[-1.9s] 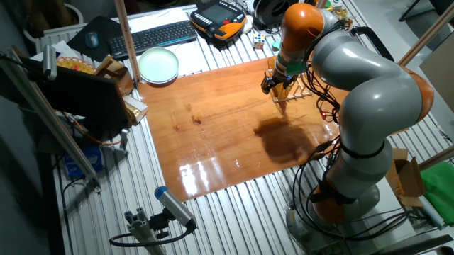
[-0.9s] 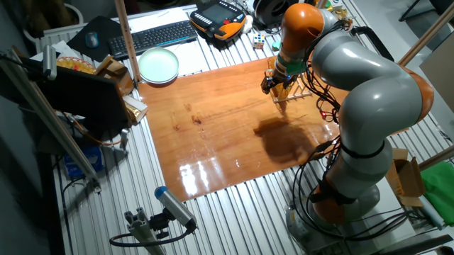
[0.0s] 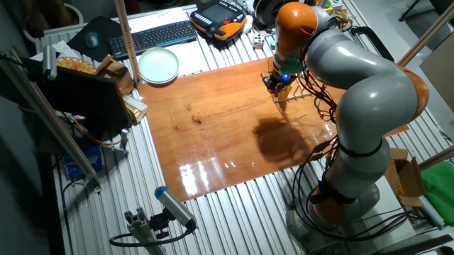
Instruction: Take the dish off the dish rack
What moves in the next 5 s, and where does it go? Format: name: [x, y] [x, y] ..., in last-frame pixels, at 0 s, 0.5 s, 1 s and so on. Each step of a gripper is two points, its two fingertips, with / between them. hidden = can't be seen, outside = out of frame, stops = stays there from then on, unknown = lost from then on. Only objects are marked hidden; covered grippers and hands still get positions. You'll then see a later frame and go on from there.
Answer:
gripper: [270, 91]/[277, 91] [273, 91]/[274, 91] [274, 91]/[274, 91] [274, 90]/[274, 90] [277, 90]/[277, 90] [281, 89]/[281, 89] stops

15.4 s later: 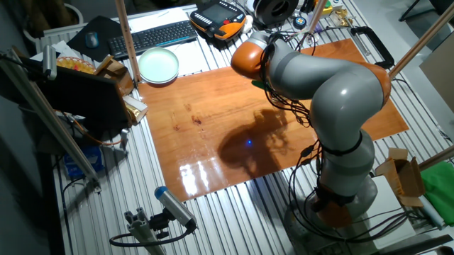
translucent amber dish: hidden hidden hidden [275, 73] [271, 74] [264, 75] [257, 77] [253, 78] [254, 79] [255, 79] [245, 84]
gripper: [285, 85]/[286, 86] [287, 83]/[289, 83] [288, 81]/[289, 82] [289, 81]/[290, 81] [284, 82]/[285, 83] [274, 87]/[275, 88] [266, 91]/[268, 92] [264, 94]/[265, 94] [264, 93]/[266, 94] [263, 94]/[264, 95] [252, 98]/[254, 99]

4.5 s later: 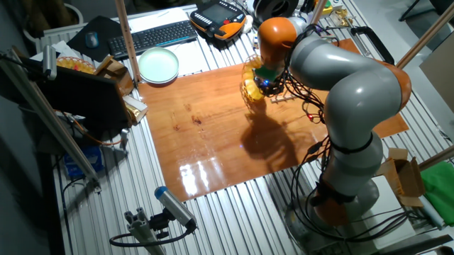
translucent amber dish: [255, 79] [245, 84] [241, 87] [236, 89] [233, 90] [232, 90] [232, 90] [232, 90] [230, 90] [225, 90] [221, 91]
gripper: [264, 94]/[265, 94] [255, 97]/[256, 98] [245, 101]/[246, 102] [241, 104]/[242, 105] [238, 105]/[240, 105] [237, 104]/[238, 105] [237, 105]/[238, 106] [237, 105]/[238, 105] [236, 104]/[237, 105] [229, 104]/[230, 105] [224, 104]/[225, 105]

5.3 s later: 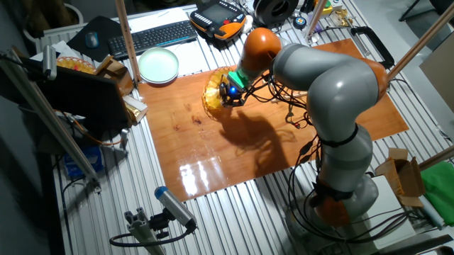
gripper: [223, 104]/[224, 105] [222, 104]/[223, 105] [222, 105]/[223, 106] [223, 106]/[223, 106] [222, 105]/[224, 108] [222, 106]/[225, 109] [223, 106]/[226, 109] [224, 106]/[227, 110] [225, 107]/[229, 111] [226, 105]/[230, 110] [232, 99]/[236, 102]

